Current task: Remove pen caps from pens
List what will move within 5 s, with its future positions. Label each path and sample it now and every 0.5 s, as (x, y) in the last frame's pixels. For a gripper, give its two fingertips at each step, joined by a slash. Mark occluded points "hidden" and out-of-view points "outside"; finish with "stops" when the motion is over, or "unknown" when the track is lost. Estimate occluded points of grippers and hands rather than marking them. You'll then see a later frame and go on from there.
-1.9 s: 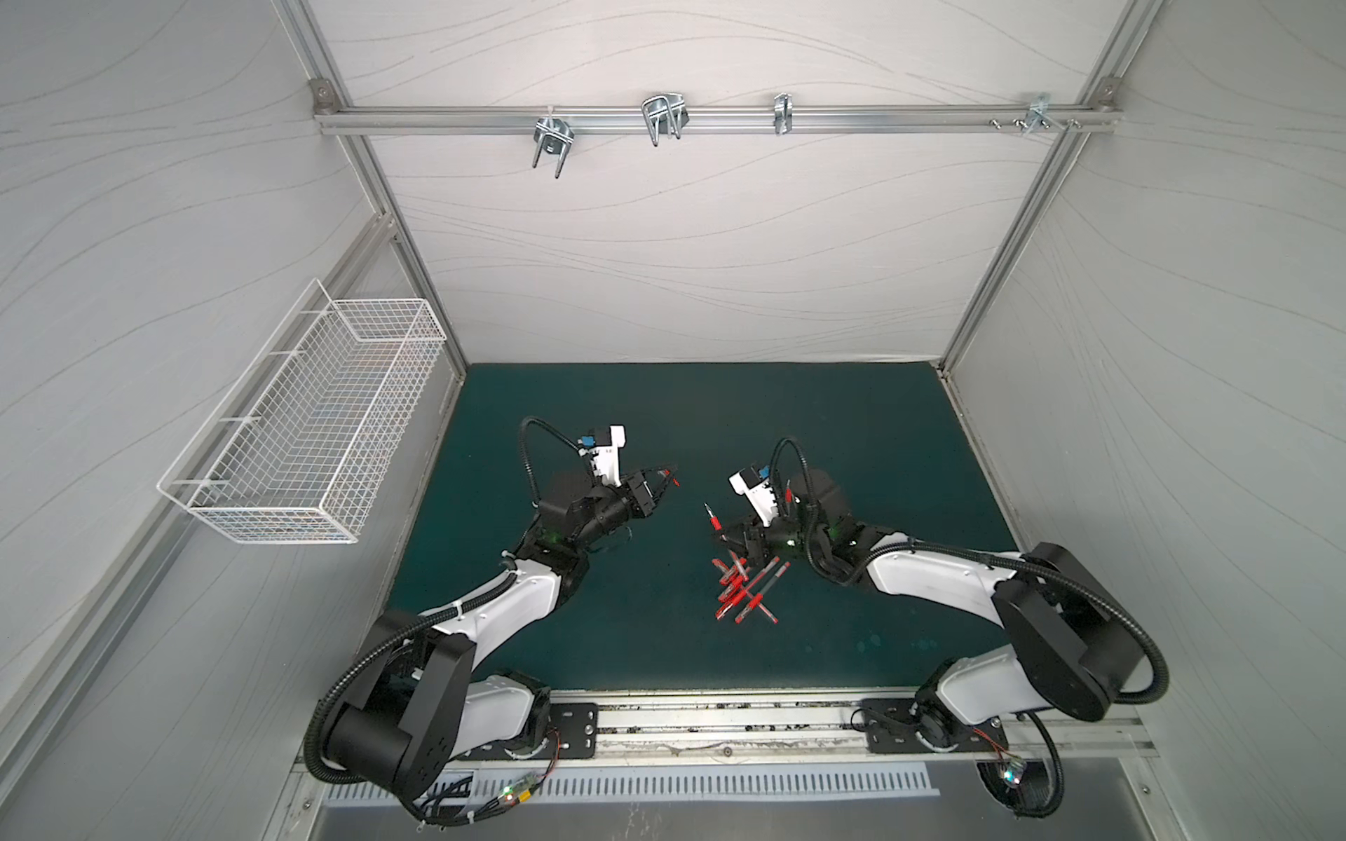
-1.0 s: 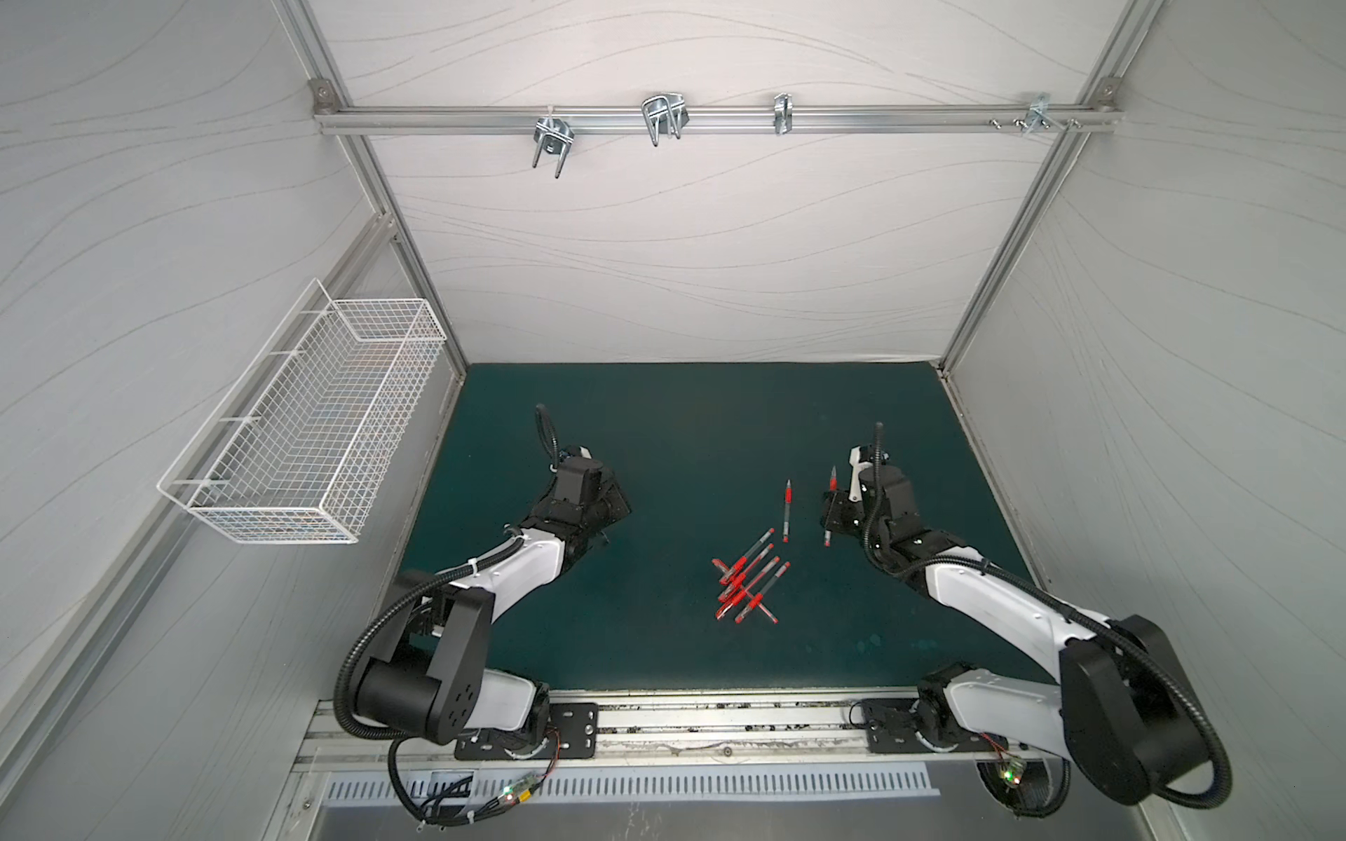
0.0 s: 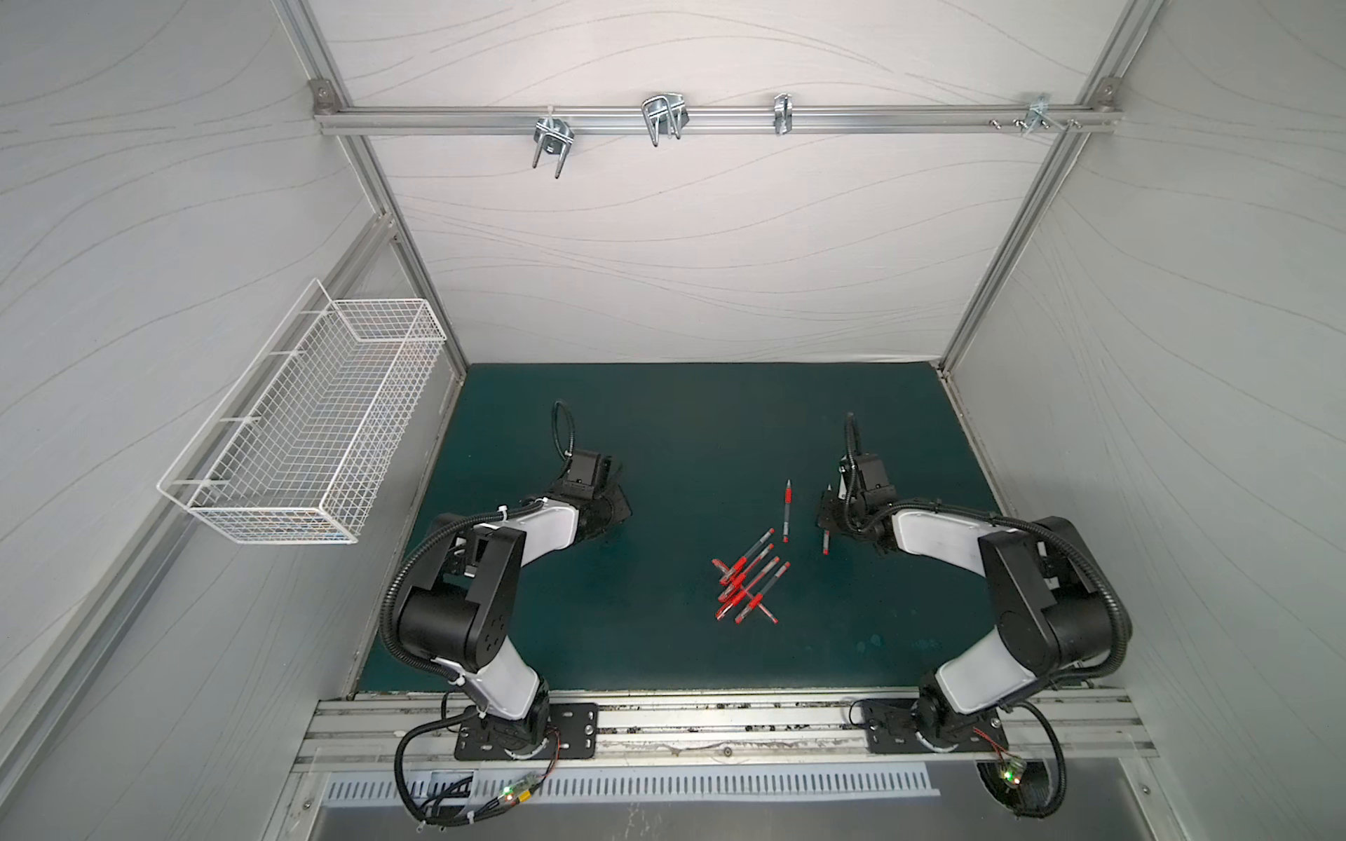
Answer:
red pen: (747, 557) (747, 557) (747, 557) (747, 557) (747, 557) (747, 557) (747, 557) (748, 555) (750, 553) (751, 546) (756, 516)
red pen cap: (726, 578) (726, 578) (726, 578) (726, 578) (726, 578) (726, 578) (726, 578) (726, 578) (721, 565) (718, 547) (727, 499)
left gripper: (614, 513)/(627, 511) (611, 511)/(627, 509) (648, 508)/(655, 516) (696, 505)/(690, 526) (690, 522)/(684, 542) (694, 538)/(688, 554) (694, 542)/(688, 557) (692, 542)/(686, 557) (692, 542)/(686, 557) (692, 539)/(686, 554) (694, 516)/(688, 533)
right gripper: (822, 515)/(829, 521) (821, 505)/(829, 521) (791, 506)/(805, 529) (755, 511)/(776, 538) (761, 532)/(787, 555) (756, 540)/(780, 562) (753, 544)/(773, 563) (751, 548)/(765, 567) (753, 550)/(758, 564) (753, 544)/(757, 552) (756, 512)/(760, 521)

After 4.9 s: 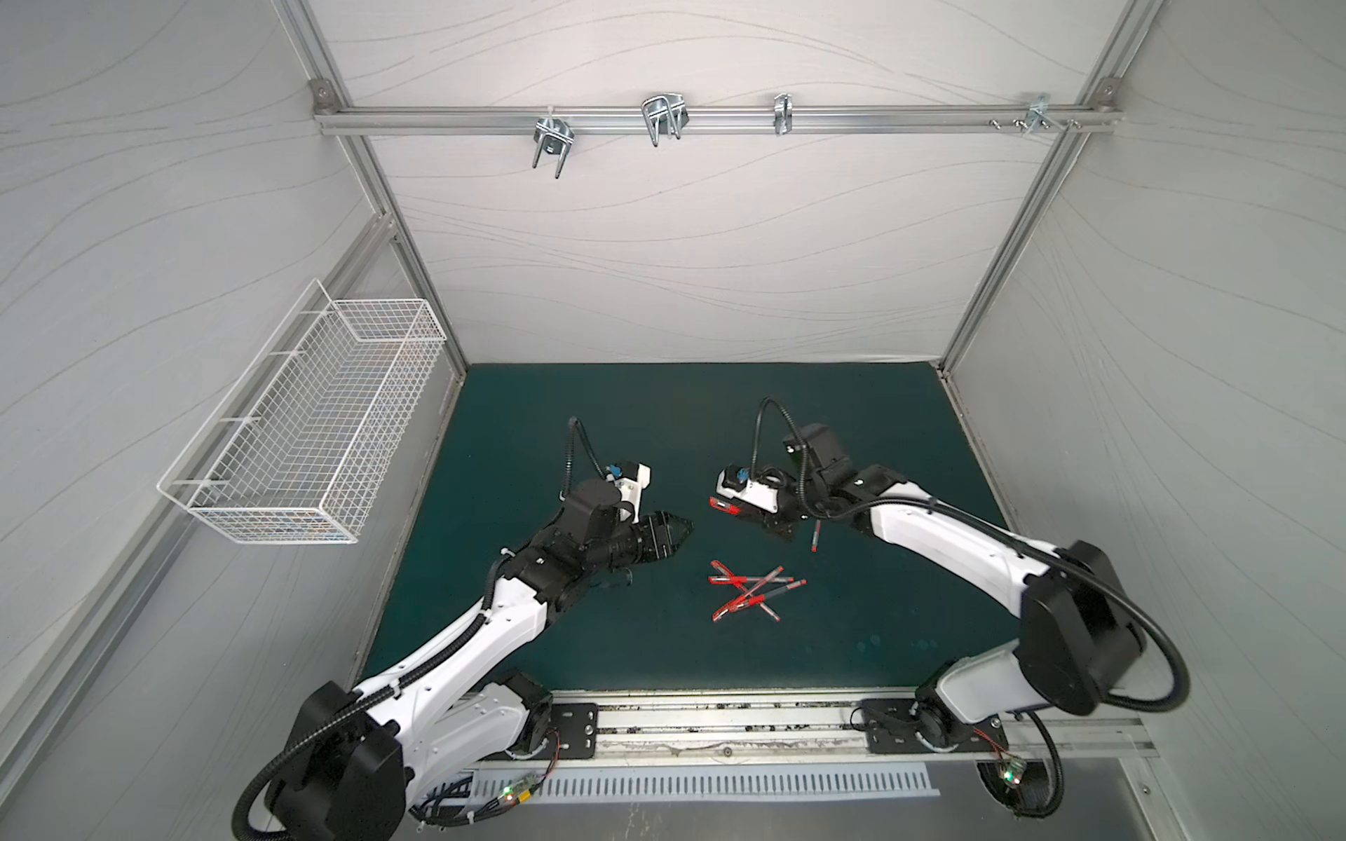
red pen: (751, 517) (775, 510) (768, 529) (755, 536) (748, 549) (744, 552) stops
red pen cap: (719, 505) (756, 478) (753, 493) (741, 503) (729, 519) (723, 520) stops
left gripper: (692, 524)/(686, 540) (701, 487)/(696, 502) (718, 489)/(710, 504) (728, 500)/(720, 517) (728, 508)/(721, 525) stops
right gripper: (753, 515)/(757, 524) (770, 501)/(773, 511) (762, 518)/(764, 527) (749, 525)/(751, 534) (739, 536)/(742, 545) (737, 541)/(740, 551) (744, 520)/(746, 549) (740, 532)/(742, 550) (732, 536)/(734, 549) stops

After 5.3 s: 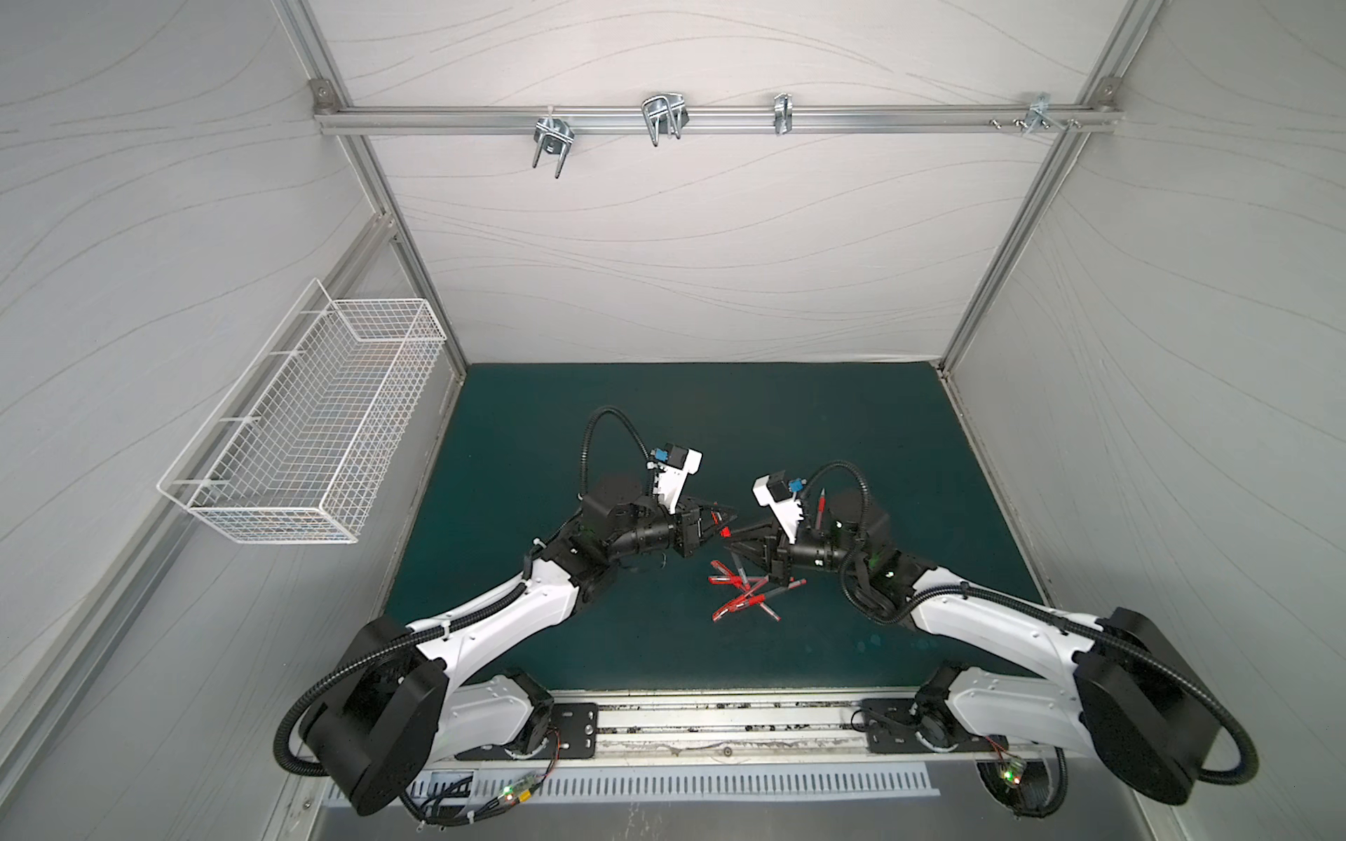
red pen: (736, 553) (739, 551) (738, 551) (734, 548) (732, 552) (740, 557) (784, 536) (850, 519) (856, 540) stops
red pen cap: (719, 521) (723, 520) (719, 519) (712, 517) (701, 509) (689, 503) (686, 505) hidden hidden hidden hidden
left gripper: (723, 513)/(721, 521) (723, 511)/(723, 520) (720, 511)/(720, 519) (713, 509)/(713, 518) (701, 502)/(701, 510) (689, 495)/(689, 503) (671, 502)/(673, 509) (641, 515)/(647, 517) stops
right gripper: (728, 536)/(730, 545) (731, 536)/(733, 545) (729, 536)/(732, 545) (726, 534)/(728, 542) (723, 538)/(726, 547) (731, 544)/(733, 553) (777, 529)/(778, 538) (848, 521)/(848, 532) (855, 533)/(857, 541) (852, 527)/(857, 541) (852, 514)/(860, 538)

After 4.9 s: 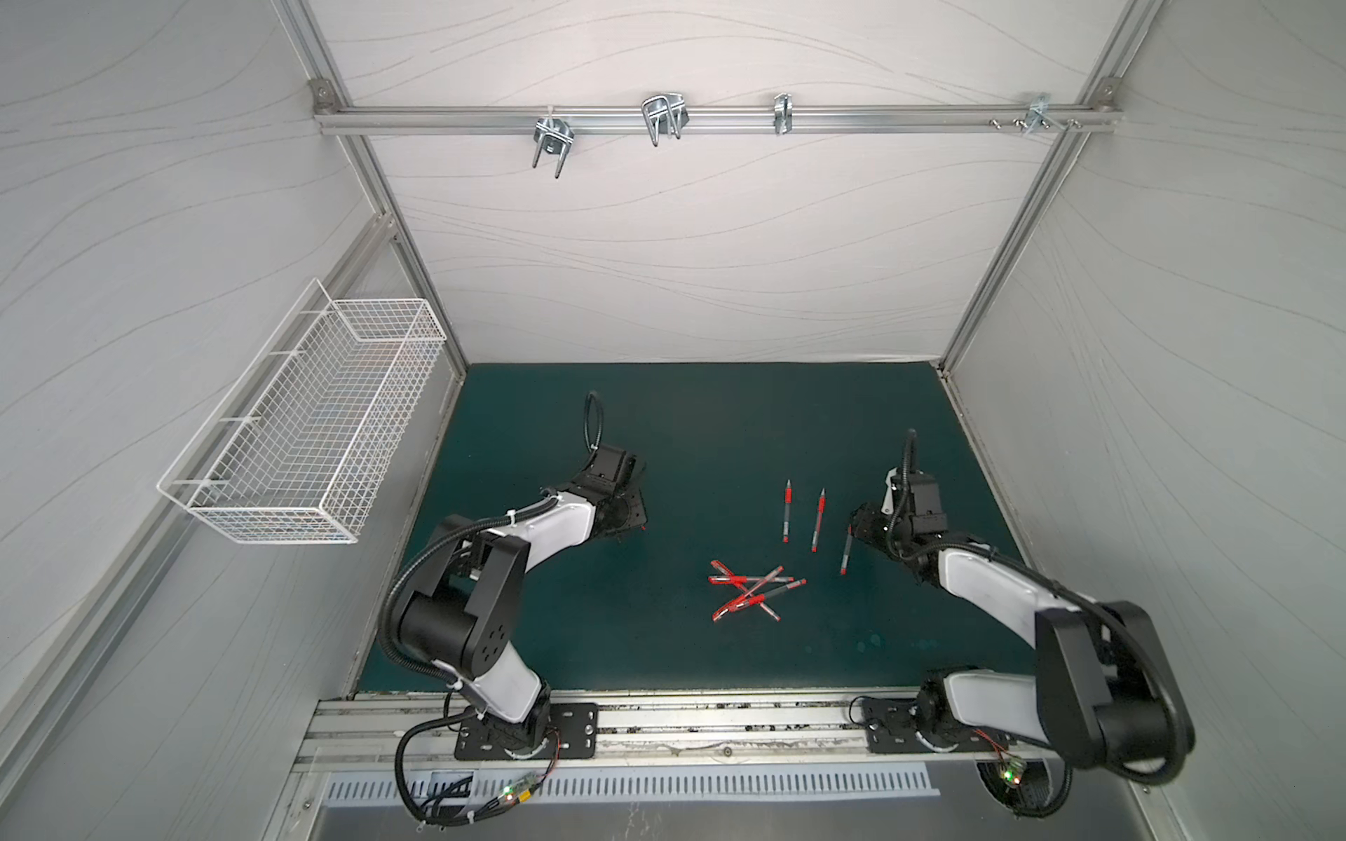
red pen: (763, 595) (763, 595) (763, 595) (763, 595) (763, 595) (763, 595) (763, 595) hidden hidden (791, 524) (774, 515)
red pen cap: (732, 608) (732, 608) (732, 608) (732, 608) (732, 608) (732, 608) (732, 608) hidden hidden (768, 492) (757, 479)
left gripper: (631, 521)/(646, 517) (658, 500)/(656, 526) (681, 519)/(677, 540) (680, 562)/(674, 578) (688, 578)/(679, 593) (688, 580)/(679, 595) (687, 580)/(678, 595) (686, 580)/(677, 595) (686, 580)/(677, 595) (695, 525)/(689, 539) (713, 475)/(707, 490)
right gripper: (850, 519)/(858, 538) (858, 500)/(867, 538) (792, 519)/(812, 556) (759, 584)/(785, 619) (759, 597)/(771, 634) (757, 592)/(765, 628) (755, 586)/(763, 617) (757, 584)/(762, 604) (759, 582)/(763, 594) (779, 530)/(783, 539) (763, 496)/(768, 505)

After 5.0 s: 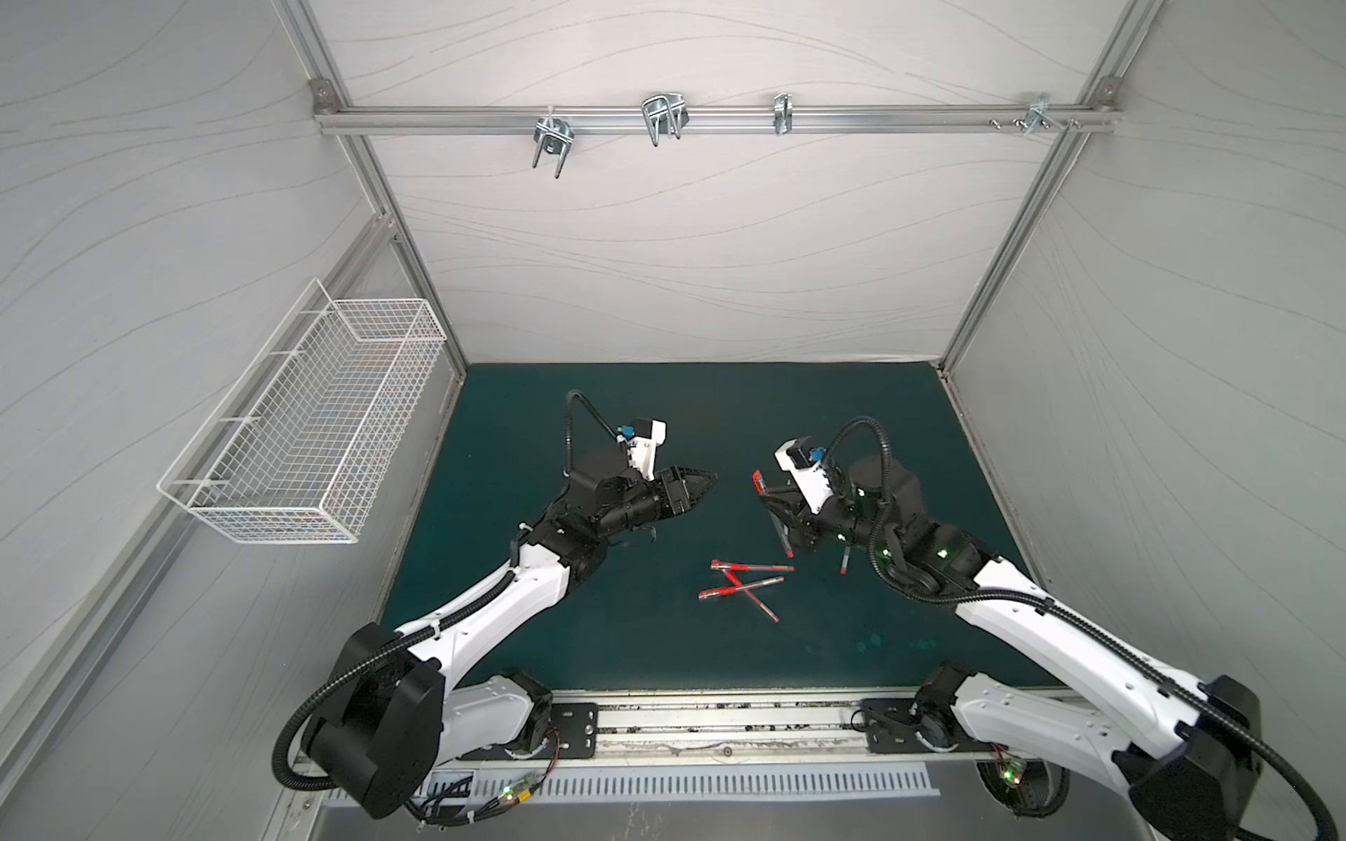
red pen: (774, 515) (769, 518) (758, 530) (748, 542) stops
red pen cap: (757, 479) (754, 484) (744, 496) (731, 511) stops
left gripper: (713, 475)/(707, 490) (725, 490)/(717, 503) stops
right gripper: (763, 496)/(768, 505) (758, 500)/(761, 508) (749, 511)/(752, 520) (737, 521)/(740, 530) (734, 520)/(738, 532) (748, 511)/(751, 535) (744, 524)/(751, 542) (742, 530)/(747, 545) stops

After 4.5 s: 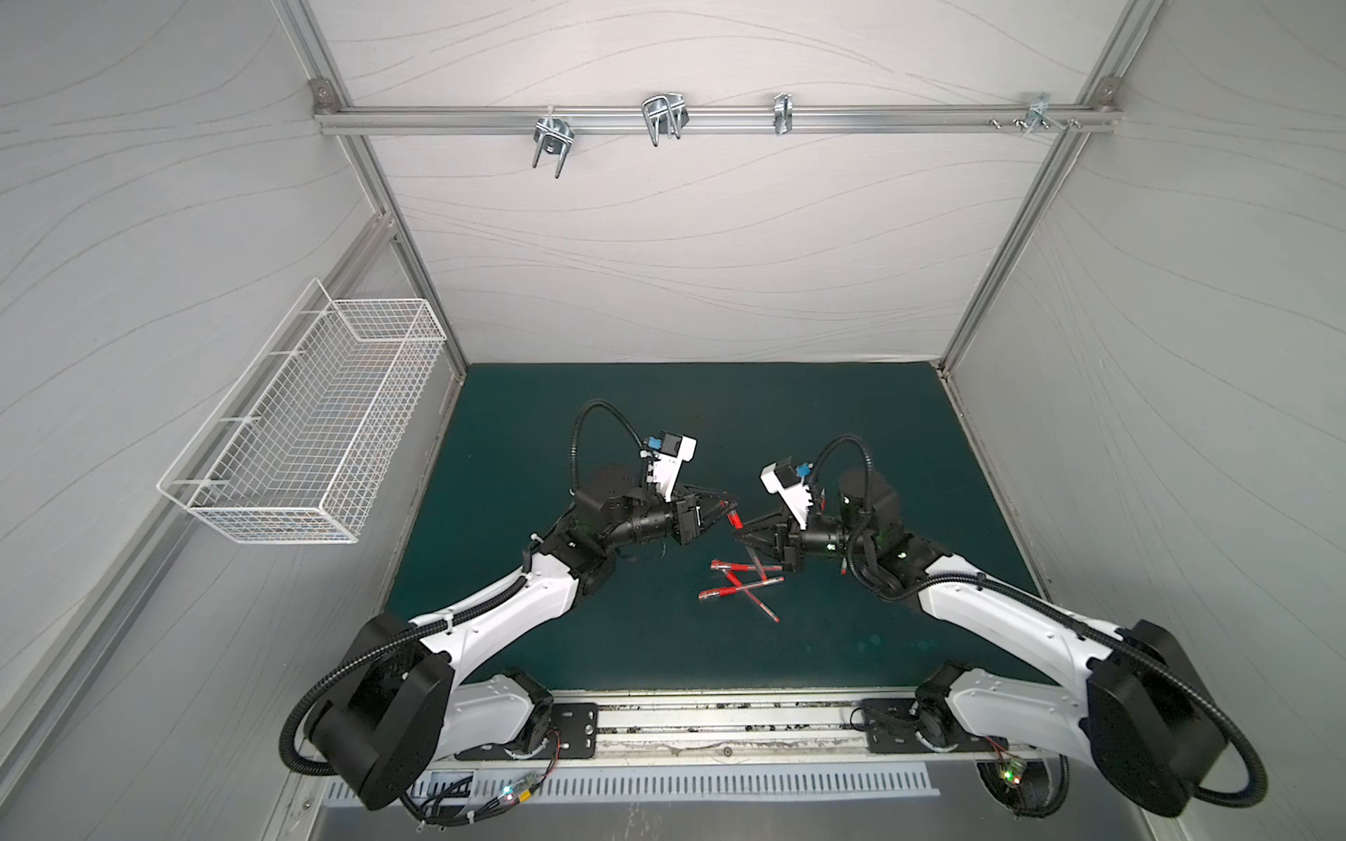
red pen: (747, 536) (744, 536) (742, 536) (740, 536) (738, 535) (737, 535) (735, 535) (734, 534) (750, 536) (768, 526) (839, 500)
red pen cap: (730, 505) (726, 505) (722, 505) (718, 505) (714, 505) (712, 505) (709, 504) (705, 503) (694, 496) (682, 501) (671, 509)
left gripper: (730, 498)/(730, 507) (727, 498)/(726, 507) (724, 498)/(722, 507) (720, 499)/(719, 507) (715, 499)/(715, 508) (712, 498)/(712, 507) (709, 498)/(709, 507) (705, 498)/(705, 507) (692, 488)/(694, 496) (681, 493)/(682, 501) (671, 502)/(673, 511)
right gripper: (740, 526)/(744, 536) (738, 526)/(741, 535) (736, 526)/(739, 535) (733, 526)/(735, 534) (732, 526)/(735, 534) (729, 526)/(734, 534) (727, 525)/(731, 533) (726, 524)/(730, 532) (741, 526)/(745, 534) (760, 515)/(762, 524) (837, 500)/(837, 511)

